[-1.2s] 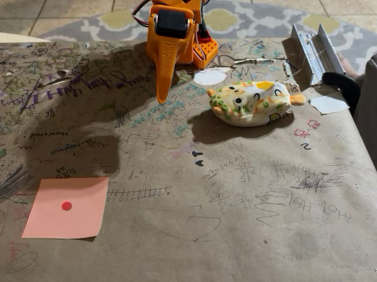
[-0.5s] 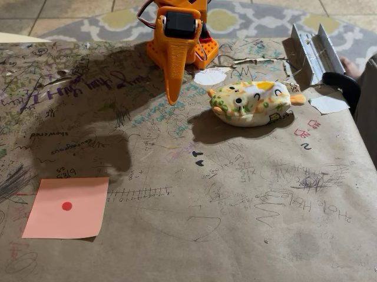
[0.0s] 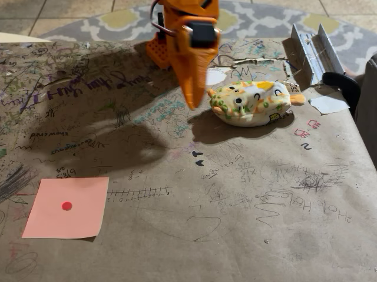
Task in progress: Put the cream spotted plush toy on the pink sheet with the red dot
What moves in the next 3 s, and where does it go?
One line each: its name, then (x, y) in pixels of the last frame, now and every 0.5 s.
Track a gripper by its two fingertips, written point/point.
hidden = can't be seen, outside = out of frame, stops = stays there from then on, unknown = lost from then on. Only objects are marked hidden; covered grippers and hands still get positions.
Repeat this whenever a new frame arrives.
cream spotted plush toy: (253, 104) (253, 104) (258, 106) (238, 95) (211, 75) hidden (78, 182)
orange robot gripper: (191, 109)/(194, 109) (212, 36)/(271, 39) (216, 112)/(272, 98) (209, 96)/(240, 91) (191, 73)/(211, 72) outside (39, 51)/(60, 50)

